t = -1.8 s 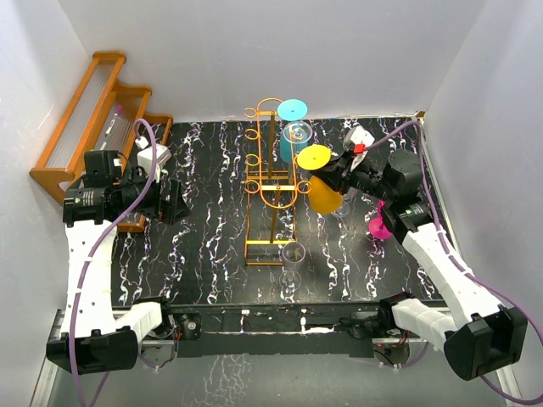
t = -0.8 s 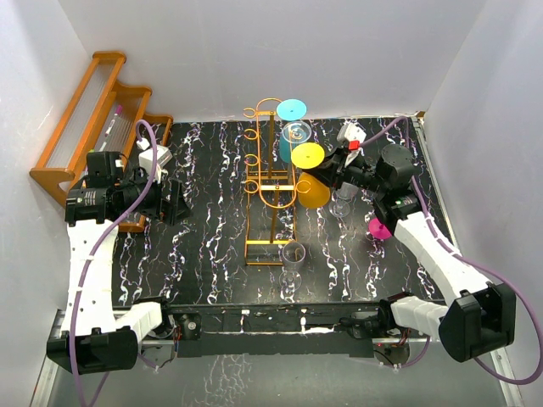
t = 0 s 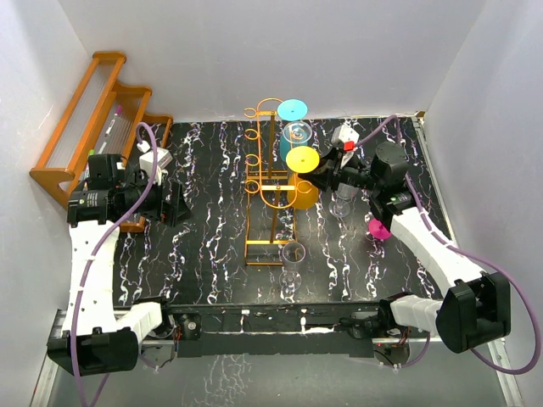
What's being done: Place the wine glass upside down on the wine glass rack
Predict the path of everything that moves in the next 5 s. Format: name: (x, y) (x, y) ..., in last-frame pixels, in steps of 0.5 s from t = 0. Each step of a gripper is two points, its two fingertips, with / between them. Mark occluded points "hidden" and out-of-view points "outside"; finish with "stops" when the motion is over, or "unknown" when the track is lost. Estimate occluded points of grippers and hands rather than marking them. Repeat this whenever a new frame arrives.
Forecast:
clear wine glass: (344, 192) (344, 192) (344, 192) (344, 192) (344, 192) (358, 169) (377, 107) (347, 49) (273, 57) (262, 60) (247, 69)
robot's left gripper: (169, 205)/(193, 214) (170, 207)/(194, 216) (169, 208)/(194, 217) (168, 211)/(193, 221) (169, 212)/(193, 221) (169, 212)/(194, 220) (161, 177)/(188, 174) (185, 137)/(188, 111) (215, 76)/(211, 44) (229, 73)/(224, 42) (232, 71)/(229, 46)
robot's right gripper: (298, 173)/(301, 165) (311, 171)/(321, 158) (341, 165)/(349, 163) (339, 181)/(346, 179) (338, 181)/(346, 180) (340, 184)/(343, 183) (396, 111)/(400, 111) (346, 63)/(350, 61) (260, 81)/(265, 78) (262, 82)/(267, 79) (236, 98)/(241, 95)

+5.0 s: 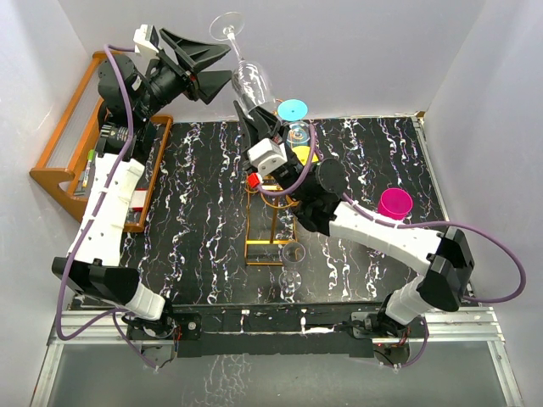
orange wine glass with yellow base: (303, 180) (303, 180) (303, 180) (303, 180) (303, 180) (297, 180) (291, 180) stops
clear wine glass: (246, 70) (241, 75) (238, 77) (236, 76) (234, 79) (228, 76) (224, 74) (226, 80) (225, 79) (202, 69) (193, 97)
robot's left gripper: (232, 71)/(229, 47) (233, 69)/(231, 49) (233, 63)/(231, 52) (233, 59)/(232, 55) (233, 57)/(233, 56) (231, 54)/(231, 53) (229, 50)/(229, 49) (233, 52)/(233, 52) (233, 49)/(233, 49) (210, 50)/(211, 51) (194, 81)/(195, 82)
robot's right gripper: (236, 99)/(240, 95) (230, 103)/(235, 99) (227, 107)/(231, 103) (226, 107)/(230, 103) (222, 112)/(226, 109) (214, 111)/(218, 108) (205, 107)/(210, 104) (199, 119)/(213, 110) (197, 148)/(215, 130) (229, 168)/(249, 148) (301, 145)/(333, 128)

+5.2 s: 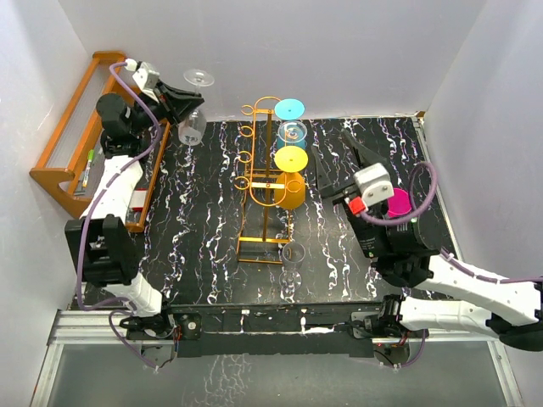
clear wine glass: (193, 111) (215, 119) (225, 124) (233, 128) (236, 125) (241, 126) (240, 128) (244, 129) stops
robot's left gripper: (203, 97)/(203, 97) (224, 107)/(224, 108) (238, 117)/(238, 118) (243, 119)/(244, 119) (246, 115)/(246, 116) (254, 119)/(254, 120) (254, 123)/(255, 127) (247, 131)/(249, 139) (218, 131)/(232, 157) (172, 134)/(200, 151) (156, 161)/(187, 172)
robot's right gripper: (313, 144)/(342, 130) (344, 124)/(364, 119) (334, 127)/(354, 121) (341, 126)/(361, 119) (342, 125)/(362, 119) (341, 129)/(360, 123) (344, 128)/(373, 124) (355, 140)/(387, 146) (367, 177)/(394, 184) (373, 196)/(391, 201) (380, 202)/(385, 203)

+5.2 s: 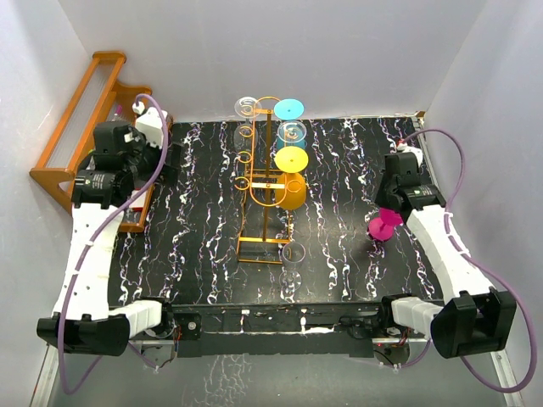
pink wine glass: (390, 213) (404, 123) (373, 59) (336, 30) (327, 36) (281, 42) (273, 48) (274, 54) (274, 56) (273, 60) (265, 54)
robot's left gripper: (148, 159)/(180, 169) (161, 107)/(192, 115) (229, 93)/(247, 89) (240, 55)/(256, 48) (258, 42)/(264, 26) (265, 31)/(266, 15) (265, 30)/(266, 16) (267, 29)/(268, 22) (266, 25)/(266, 24) (268, 28)/(269, 28) (260, 15)/(260, 16)
robot's right gripper: (384, 199)/(386, 200) (411, 100)/(414, 101) (401, 39)/(402, 40) (326, 50)/(329, 51) (307, 55)/(310, 55) (257, 77)/(259, 75) (254, 87)/(256, 85) (266, 93)/(267, 91) (265, 95)/(266, 93) (258, 111)/(260, 104) (256, 130)/(258, 113)

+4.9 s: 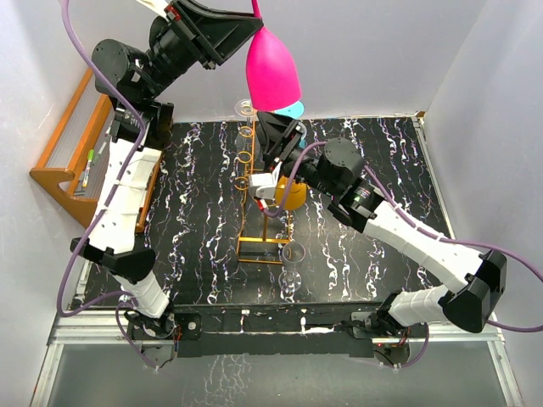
pink wine glass: (270, 54) (233, 53) (201, 103) (209, 134) (215, 139) (223, 144) (233, 148) (236, 151) (237, 155) (247, 153) (246, 153)
robot's left gripper: (261, 16)/(261, 17) (230, 24)/(232, 26) (201, 94)/(203, 96) (215, 118)/(216, 121) (222, 128)/(223, 130) (232, 132)/(233, 134) (240, 136)/(241, 138) (244, 138)/(245, 140) (242, 143)/(243, 144) (238, 144)/(243, 153) (213, 138)/(232, 160)
robot's right gripper: (255, 128)/(257, 113) (280, 123)/(292, 99) (316, 103)/(348, 84) (351, 119)/(386, 109) (344, 126)/(376, 116) (338, 127)/(369, 115) (336, 127)/(366, 116) (336, 127)/(366, 116) (317, 154)/(349, 131) (319, 225)/(338, 190) (315, 253)/(320, 227)

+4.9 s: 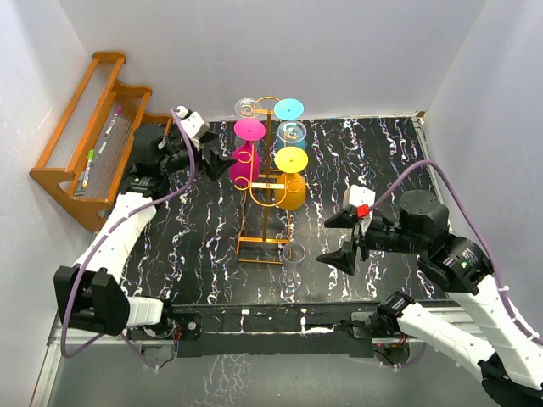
clear champagne flute: (292, 265) (292, 265) (292, 265) (292, 265) (292, 265) (293, 266) (287, 266) (271, 251) (259, 156) (259, 80) (254, 70)
robot's left gripper: (219, 137)/(237, 159) (164, 162)/(193, 175) (139, 190)/(171, 193) (142, 195)/(173, 198) (142, 196)/(173, 199) (142, 197)/(173, 200) (142, 185)/(173, 190) (81, 128)/(122, 118) (43, 82)/(75, 56) (134, 74)/(139, 52) (215, 85)/(215, 61)
robot's right gripper: (314, 256)/(322, 224) (308, 252)/(310, 232) (296, 264)/(295, 245) (294, 267)/(293, 250) (293, 269)/(293, 254) (293, 267)/(293, 263) (293, 270)/(293, 266) (290, 262)/(289, 259) (288, 176)/(290, 172) (261, 122)/(265, 119) (247, 112)/(250, 110)

